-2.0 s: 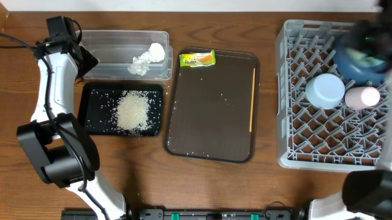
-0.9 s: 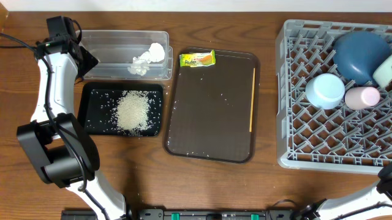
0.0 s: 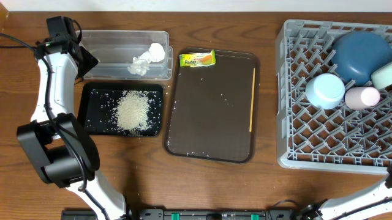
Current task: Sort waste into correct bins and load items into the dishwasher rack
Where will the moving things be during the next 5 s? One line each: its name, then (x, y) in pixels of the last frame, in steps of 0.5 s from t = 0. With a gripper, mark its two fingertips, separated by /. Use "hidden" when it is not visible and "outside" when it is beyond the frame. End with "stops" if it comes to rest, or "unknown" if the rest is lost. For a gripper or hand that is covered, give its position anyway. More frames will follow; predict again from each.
pale green cup: (386, 76) (388, 81) (389, 86) (389, 86) (389, 86) (389, 86) (389, 91) (388, 95) stops
right gripper: outside outside outside outside (391, 83)/(391, 90) outside (391, 82)/(388, 88) (351, 81)/(356, 86) (290, 80)/(309, 83) (233, 80)/(264, 80) (226, 93)/(258, 94)

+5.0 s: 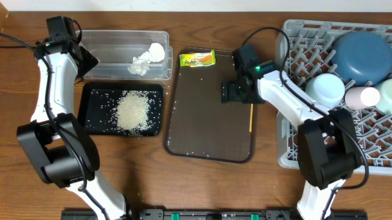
wooden chopstick: (252, 100) (252, 100) (252, 100) (247, 100) (248, 90) (276, 67) (296, 63) (291, 71) stops
left gripper: (71, 49)/(92, 66) (71, 49)/(92, 66) (71, 49)/(92, 66) (71, 49)/(92, 66) (71, 49)/(92, 66) (71, 49)/(92, 66) (71, 49)/(92, 66) (71, 49)/(92, 66) (71, 49)/(92, 66) (94, 50)/(117, 63) (132, 52)/(159, 59)
right gripper: (225, 93)/(258, 94) (231, 93)/(261, 94) (234, 92)/(258, 94) (240, 93)/(251, 94) (246, 82)/(251, 82) (274, 59)/(278, 59) (295, 53)/(300, 53) (268, 50)/(289, 50) (267, 42)/(298, 43) (295, 41)/(322, 46) (325, 45)/(347, 57)

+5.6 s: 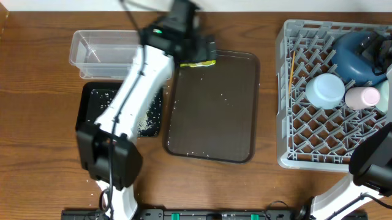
yellow snack wrapper: (197, 59) (197, 59) (197, 59) (197, 59) (196, 58) (187, 48) (168, 22) (140, 38) (125, 56) stops
left gripper: (178, 54)/(209, 54) (193, 57)/(223, 57) (197, 60)/(226, 62) (201, 63)/(226, 66) (205, 61)/(217, 63) (200, 51)/(205, 52) (181, 27)/(186, 28) (148, 36)/(158, 39) (129, 48)/(143, 52) (108, 49)/(131, 65) (110, 88)/(134, 110)

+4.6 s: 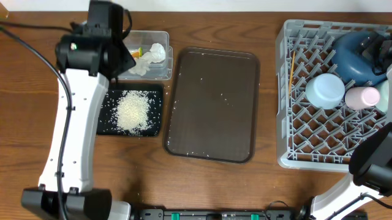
left gripper: (104, 50)/(127, 68) (111, 98)/(136, 120) (114, 107)/(139, 130) (119, 121)/(151, 121) (121, 132)/(156, 133) (113, 129)/(149, 129) (105, 126)/(141, 126) (100, 124)/(137, 123) stops

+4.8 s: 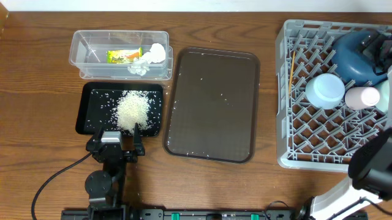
right gripper: (363, 50)/(379, 69) outside outside outside (298, 103)/(331, 108) (295, 119)/(328, 122) (293, 124)/(330, 125) stops

